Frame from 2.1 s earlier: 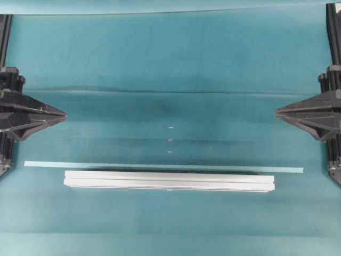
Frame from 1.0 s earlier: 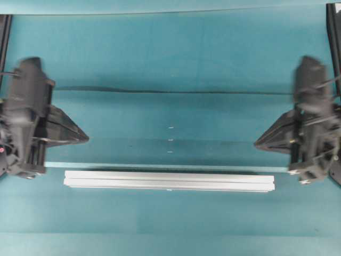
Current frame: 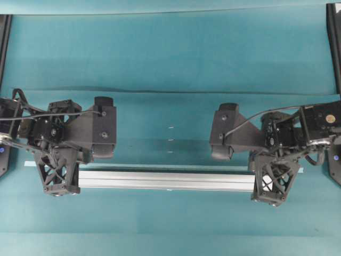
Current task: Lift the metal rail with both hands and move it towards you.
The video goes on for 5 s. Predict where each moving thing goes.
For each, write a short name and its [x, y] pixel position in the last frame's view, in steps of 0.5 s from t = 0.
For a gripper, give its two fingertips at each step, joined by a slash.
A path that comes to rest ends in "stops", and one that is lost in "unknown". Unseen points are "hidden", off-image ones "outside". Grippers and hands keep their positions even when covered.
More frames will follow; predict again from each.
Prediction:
silver metal rail: [169, 181] [169, 181] [169, 181] [169, 181] [169, 181] [169, 181] [169, 181] [169, 181] [169, 180] [170, 178] [170, 172]
robot's left gripper: [103, 160]/[103, 160] [106, 152]/[105, 170] [107, 148]/[106, 189] [109, 153]/[108, 191] [110, 157]/[108, 194] [110, 162]/[108, 197] [111, 165]/[110, 199] [113, 171]/[113, 194] [114, 176]/[113, 189] [114, 176]/[114, 188] [108, 166]/[108, 180]
robot's right gripper: [248, 172]/[248, 172] [244, 189]/[244, 160] [247, 199]/[245, 161] [242, 200]/[240, 163] [237, 201]/[236, 166] [238, 201]/[237, 167] [237, 201]/[237, 168] [236, 196]/[236, 171] [236, 191]/[236, 179] [237, 190]/[237, 178] [251, 184]/[251, 170]

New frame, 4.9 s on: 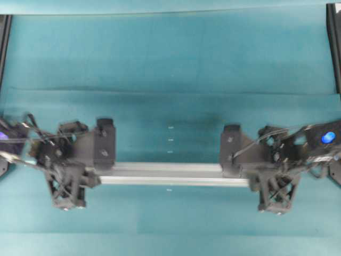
silver metal rail: [170, 174] [171, 165] [172, 157] [172, 146] [172, 140] [172, 139] [171, 145] [170, 152] [169, 156] stops
robot's left gripper: [110, 168]/[110, 182] [102, 158]/[102, 174] [94, 148]/[93, 166] [79, 131]/[79, 150] [84, 123]/[85, 141] [103, 132]/[104, 147] [110, 142]/[111, 155] [109, 147]/[110, 160] [113, 150]/[114, 162] [114, 151]/[115, 163] [117, 151]/[117, 163]
robot's right gripper: [248, 187]/[248, 173] [259, 180]/[259, 164] [273, 174]/[274, 156] [280, 167]/[281, 148] [277, 159]/[279, 140] [255, 158]/[257, 143] [245, 163]/[247, 150] [236, 165]/[237, 153] [233, 167]/[234, 155] stops

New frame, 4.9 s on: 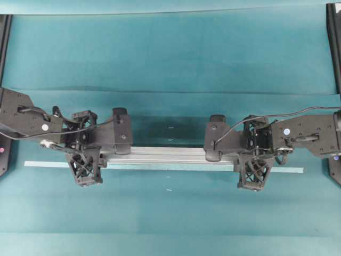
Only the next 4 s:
robot's left gripper: [116, 151]/[117, 163] [116, 151]/[117, 163] [114, 139]/[116, 171] [112, 137]/[114, 169] [115, 134]/[117, 167] [123, 121]/[124, 158] [110, 111]/[108, 152] [91, 98]/[87, 143] [87, 98]/[82, 143]
robot's right gripper: [233, 167]/[234, 155] [232, 167]/[233, 155] [229, 177]/[232, 147] [225, 183]/[230, 154] [226, 178]/[232, 148] [222, 164]/[227, 130] [245, 152]/[246, 114] [267, 148]/[265, 109] [269, 148]/[268, 108]

